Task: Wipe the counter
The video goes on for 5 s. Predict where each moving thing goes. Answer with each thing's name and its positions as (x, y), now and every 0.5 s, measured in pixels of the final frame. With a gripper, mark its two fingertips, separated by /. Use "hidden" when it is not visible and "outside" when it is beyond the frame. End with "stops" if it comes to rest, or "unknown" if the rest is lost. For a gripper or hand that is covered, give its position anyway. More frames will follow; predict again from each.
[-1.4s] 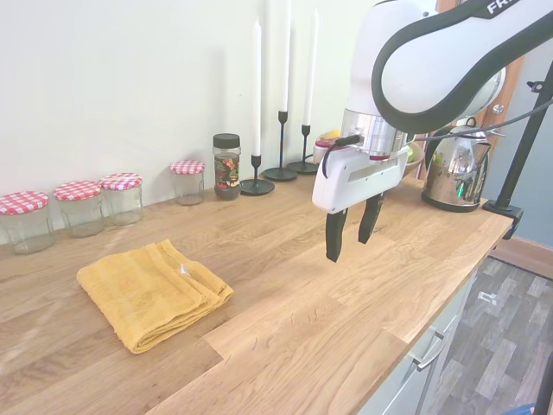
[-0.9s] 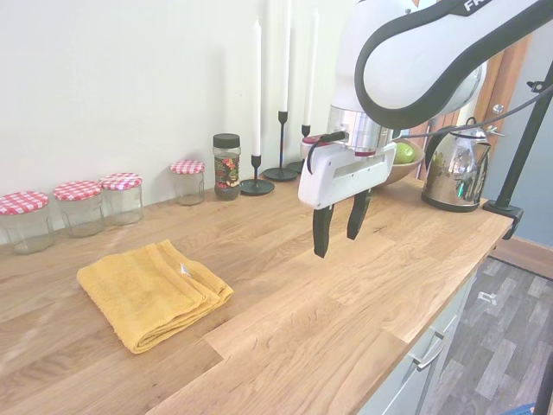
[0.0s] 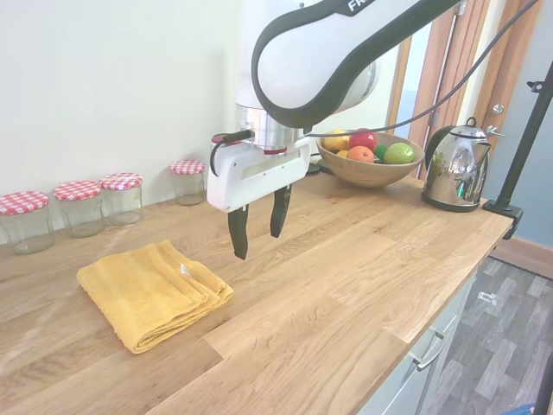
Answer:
yellow folded towel: (153, 292) (153, 292) (153, 292) (154, 291) (157, 286) (166, 279) (172, 273) (178, 268) (207, 249) (258, 226) (292, 212)
robot gripper: (242, 259)/(275, 237) (194, 273)/(232, 247) (151, 294)/(192, 261) (138, 307)/(180, 273) (144, 303)/(184, 272) (156, 293)/(183, 269) (164, 286)/(184, 266) (172, 280)/(185, 263) (202, 260)/(213, 246) (255, 235)/(265, 224) (290, 219)/(299, 210)

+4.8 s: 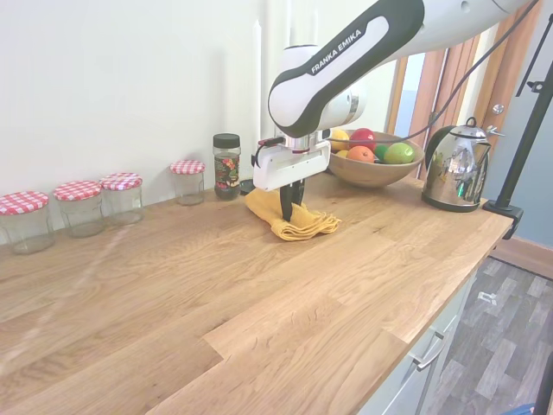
yellow folded towel: (289, 213) (296, 211) (295, 211) (264, 225) (212, 254) (168, 280) (145, 299) (143, 301) (138, 308) (133, 315) (129, 321)
robot gripper: (287, 220)/(296, 211) (294, 218)/(303, 208) (293, 218)/(303, 209) (261, 234)/(271, 222) (205, 264)/(215, 250) (160, 290)/(170, 273) (134, 307)/(145, 287) (132, 308)/(147, 288) (128, 316)/(155, 289) (124, 324)/(164, 289) (121, 330)/(170, 290)

